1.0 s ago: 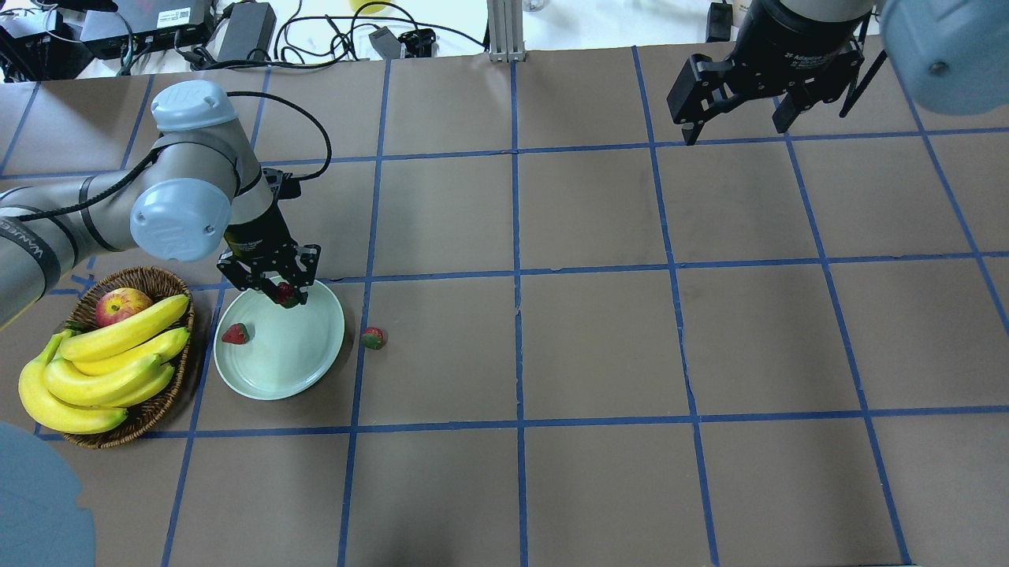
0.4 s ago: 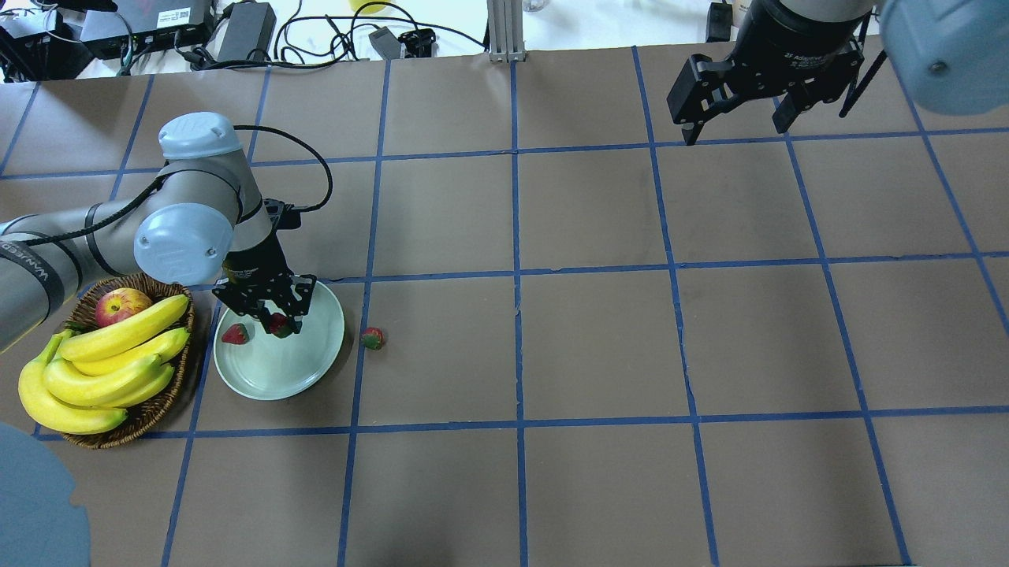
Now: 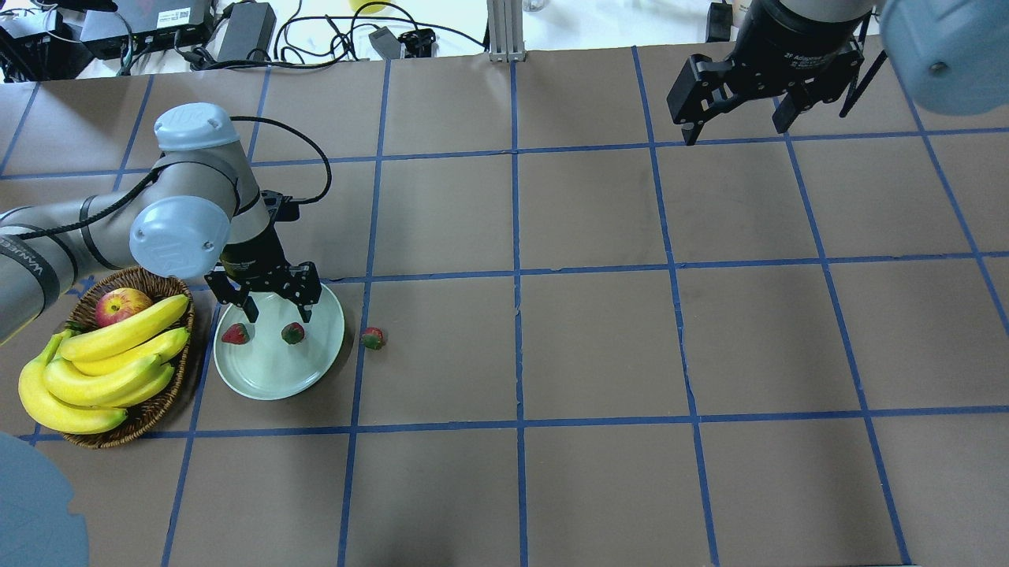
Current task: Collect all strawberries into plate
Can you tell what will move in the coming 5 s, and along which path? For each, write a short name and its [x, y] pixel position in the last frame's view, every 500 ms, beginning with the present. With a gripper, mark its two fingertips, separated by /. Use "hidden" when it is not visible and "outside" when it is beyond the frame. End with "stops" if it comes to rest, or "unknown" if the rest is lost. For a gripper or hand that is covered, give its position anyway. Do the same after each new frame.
red strawberry: [374, 337] [374, 337] [374, 337] [374, 337] [374, 337] hidden hidden hidden hidden [380, 337] [374, 302]
robot's left gripper: [261, 325]/[306, 323] [272, 292]/[330, 294] [308, 281]/[364, 293] [326, 282]/[367, 309] [338, 302]/[362, 338] [348, 305]/[366, 342] [361, 311]/[379, 347] [366, 322]/[382, 358] [364, 334]/[376, 367] [368, 341]/[374, 358] [364, 303]/[371, 320]

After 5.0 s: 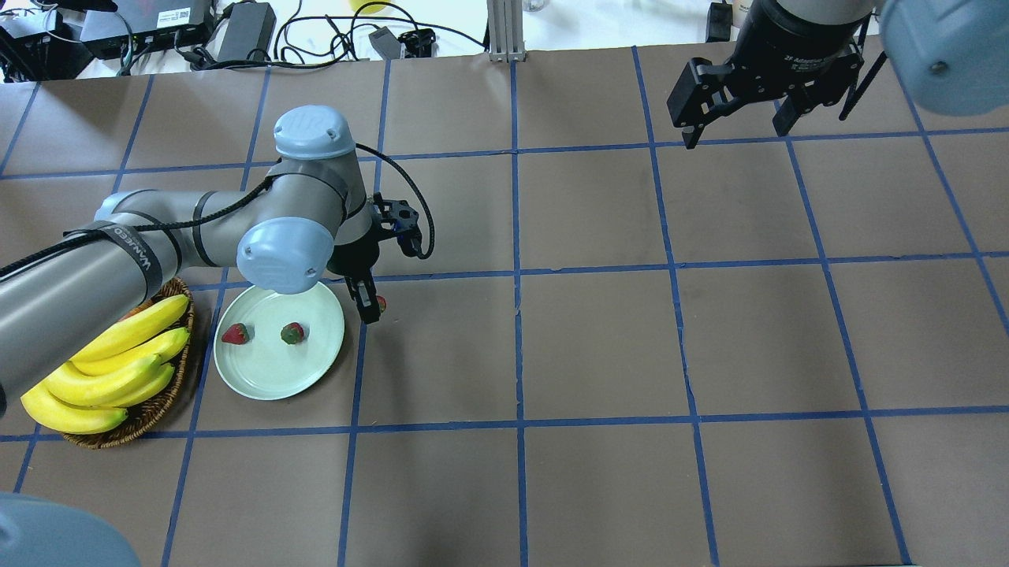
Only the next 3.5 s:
red strawberry: [377, 304] [330, 270] [308, 287] [295, 302] stops
robot's left gripper: [365, 306]/[372, 324] [322, 269]/[330, 285] [269, 295]/[278, 308] [262, 290]/[286, 309] [234, 266]/[286, 279] [187, 223]/[257, 217] [149, 214]/[228, 206] [190, 209]/[269, 203]

